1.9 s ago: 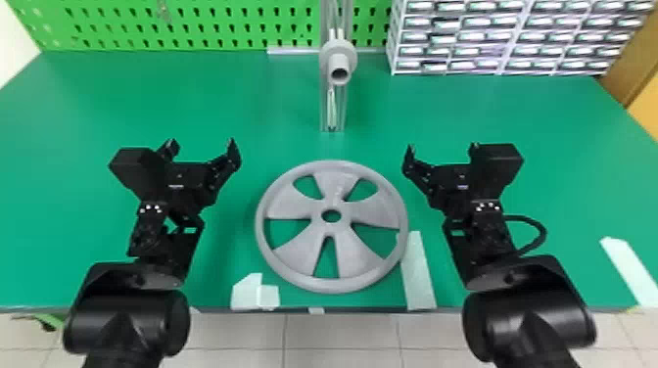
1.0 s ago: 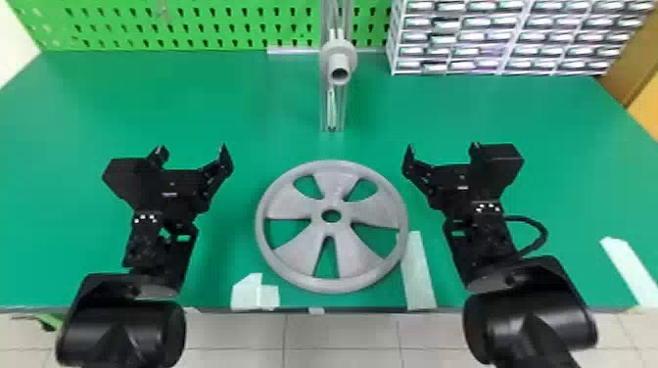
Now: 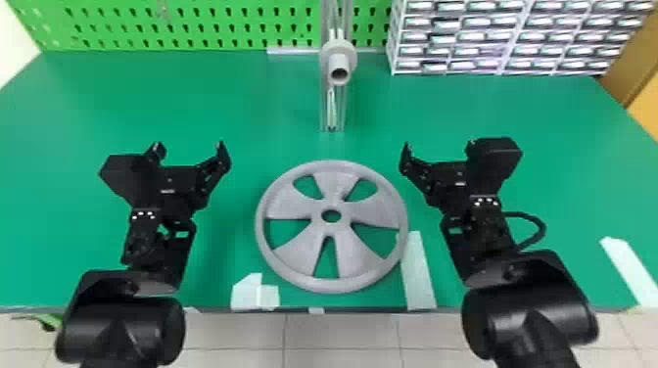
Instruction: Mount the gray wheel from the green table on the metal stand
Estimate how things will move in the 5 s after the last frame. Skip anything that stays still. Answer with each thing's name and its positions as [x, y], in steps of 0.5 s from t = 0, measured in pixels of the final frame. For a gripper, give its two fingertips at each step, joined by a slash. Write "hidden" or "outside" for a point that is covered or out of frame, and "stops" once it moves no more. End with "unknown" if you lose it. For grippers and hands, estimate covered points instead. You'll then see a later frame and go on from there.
robot's left gripper: [162, 139]/[219, 138] [158, 137]/[216, 134] [152, 125]/[212, 125] [149, 102]/[211, 107] [151, 81]/[215, 91] [150, 71]/[215, 83] [147, 62]/[214, 76] [148, 59]/[216, 74] [149, 54]/[218, 69] [149, 52]/[219, 67] [149, 49]/[219, 64]
robot's right gripper: [412, 140]/[471, 139] [406, 135]/[464, 137] [402, 158]/[458, 167] [390, 170]/[443, 180] [379, 183]/[430, 191] [382, 199]/[431, 204] [383, 208]/[430, 210] [384, 213]/[429, 215] [381, 214]/[426, 215] [377, 218]/[422, 217] [374, 233]/[418, 229]

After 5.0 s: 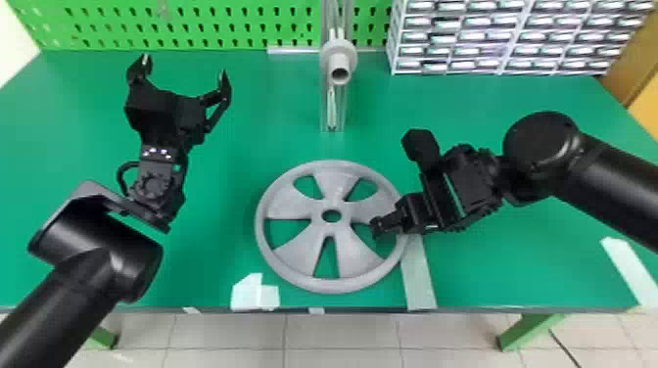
gray spoked wheel: [331, 223] [331, 223] [331, 223] [331, 223] [332, 223] [334, 237] [335, 237] [339, 227] [342, 210] [342, 186] [336, 171]
robot's left gripper: [149, 49]/[219, 64] [148, 48]/[218, 64] [149, 49]/[219, 64] [149, 50]/[219, 66] [151, 51]/[220, 67] [150, 51]/[220, 66] [150, 50]/[219, 66] [145, 52]/[217, 65] [134, 49]/[210, 61] [122, 82]/[199, 84] [126, 83]/[201, 84]
robot's right gripper: [374, 233]/[418, 229] [376, 238]/[417, 233] [382, 237]/[409, 234] [387, 237]/[412, 234] [393, 227]/[411, 225] [397, 223]/[405, 222] [397, 222]/[403, 221] [401, 210]/[406, 209] [406, 197]/[412, 196] [409, 176]/[415, 175] [406, 162]/[413, 162]

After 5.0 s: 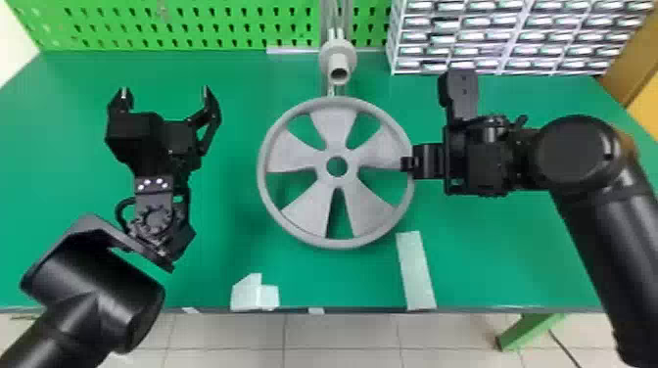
gray spoked wheel: [336, 171] [334, 167] [330, 172] [318, 178] [315, 182] [312, 179] [314, 178] [317, 170] [320, 160] [325, 145] [332, 132]
robot's left gripper: [126, 83]/[201, 84] [135, 84]/[208, 83] [141, 83]/[213, 82] [125, 85]/[198, 82] [115, 85]/[188, 81] [104, 91]/[177, 84] [96, 103]/[168, 92] [107, 109]/[176, 98] [109, 109]/[175, 97] [118, 112]/[183, 101] [137, 118]/[201, 106]
robot's right gripper: [406, 162]/[413, 162] [407, 157]/[413, 158] [401, 169]/[407, 169] [390, 170]/[397, 170] [386, 176]/[393, 176] [387, 170]/[394, 170] [390, 165]/[397, 164] [393, 156]/[400, 154] [398, 141]/[405, 139] [406, 127]/[414, 125] [418, 118]/[425, 117]

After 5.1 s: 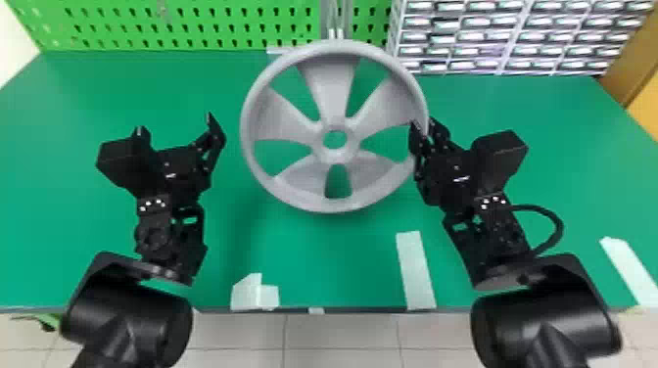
gray spoked wheel: [334, 130] [341, 115] [347, 100] [338, 94] [327, 95] [325, 95] [326, 95] [327, 94] [335, 92] [339, 88] [339, 83]
robot's left gripper: [143, 121]/[206, 110] [166, 126]/[227, 119] [193, 129]/[251, 125] [219, 137]/[272, 135] [228, 136]/[277, 134] [217, 123]/[265, 117] [216, 112]/[261, 106] [239, 100]/[259, 98] [250, 100]/[268, 99] [260, 92]/[278, 91] [260, 83]/[279, 83]
robot's right gripper: [419, 117]/[427, 115] [428, 105]/[436, 104] [437, 90]/[445, 89] [426, 85]/[434, 84] [414, 86]/[422, 84] [412, 88]/[420, 87] [412, 90]/[420, 89] [414, 90]/[422, 89] [421, 87]/[429, 86] [436, 81]/[445, 80] [429, 76]/[437, 75]

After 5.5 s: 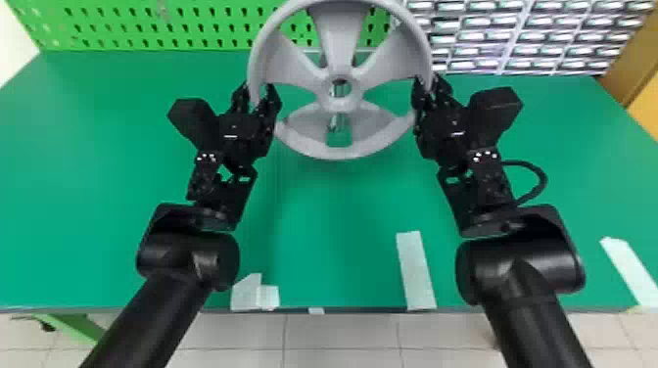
gray spoked wheel: [339, 77] [339, 74] [339, 72] [338, 69] [339, 67] [340, 65] [340, 64] [338, 64] [337, 64] stops
robot's left gripper: [254, 76]/[273, 76] [254, 73]/[272, 73] [254, 69]/[273, 69] [251, 67]/[270, 68] [249, 65]/[268, 65] [251, 58]/[270, 58] [253, 65]/[271, 66] [252, 70]/[271, 71] [248, 69]/[266, 70] stops
robot's right gripper: [424, 70]/[432, 69] [424, 64]/[432, 63] [423, 62]/[431, 61] [422, 60]/[430, 59] [421, 56]/[429, 54] [422, 50]/[430, 49] [423, 53]/[430, 51] [420, 57]/[427, 56] [419, 54]/[427, 53] [419, 49]/[427, 47] [419, 48]/[427, 47]

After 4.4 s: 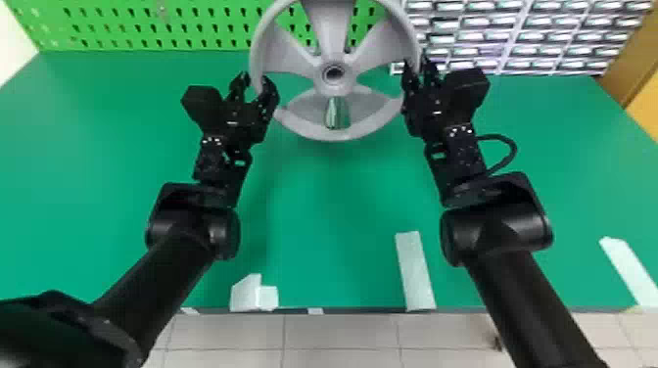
robot's left gripper: [245, 66]/[264, 68] [244, 67]/[262, 68] [241, 63]/[259, 64] [234, 58]/[253, 59] [233, 55]/[252, 56] [237, 57]/[255, 58] [234, 60]/[259, 62] [220, 64]/[260, 67] [212, 69]/[266, 74] [215, 67]/[269, 72] [221, 63]/[277, 71]
robot's right gripper: [419, 50]/[427, 48] [418, 48]/[426, 47] [416, 50]/[424, 49] [411, 54]/[418, 52] [407, 54]/[414, 52] [408, 52]/[415, 50] [405, 54]/[417, 51] [396, 59]/[429, 51] [389, 65]/[439, 53] [386, 70]/[446, 55] [383, 72]/[444, 57]

